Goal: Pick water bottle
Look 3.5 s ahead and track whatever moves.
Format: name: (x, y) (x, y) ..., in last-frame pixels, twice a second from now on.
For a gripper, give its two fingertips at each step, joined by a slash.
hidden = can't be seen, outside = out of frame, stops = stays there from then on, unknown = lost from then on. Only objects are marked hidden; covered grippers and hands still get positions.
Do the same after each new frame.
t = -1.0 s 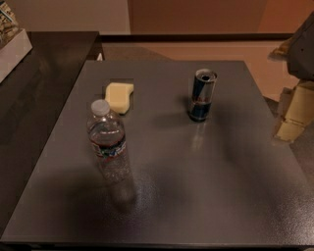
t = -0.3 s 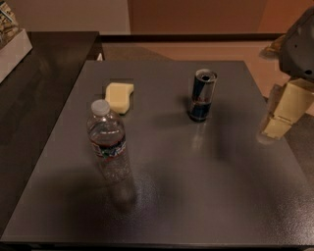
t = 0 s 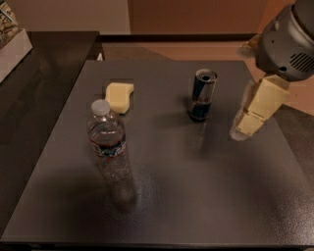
clear plastic water bottle: (109, 142) (109, 142) (109, 142) (109, 142) (109, 142) (109, 142) (113, 132) (117, 122)
robot gripper: (238, 136)/(239, 52) (198, 136)/(201, 51) (159, 142)/(158, 55) (134, 155)/(126, 66) (115, 168)/(100, 78) (107, 160)/(97, 101) (108, 142)/(105, 99) (112, 131)/(110, 90)

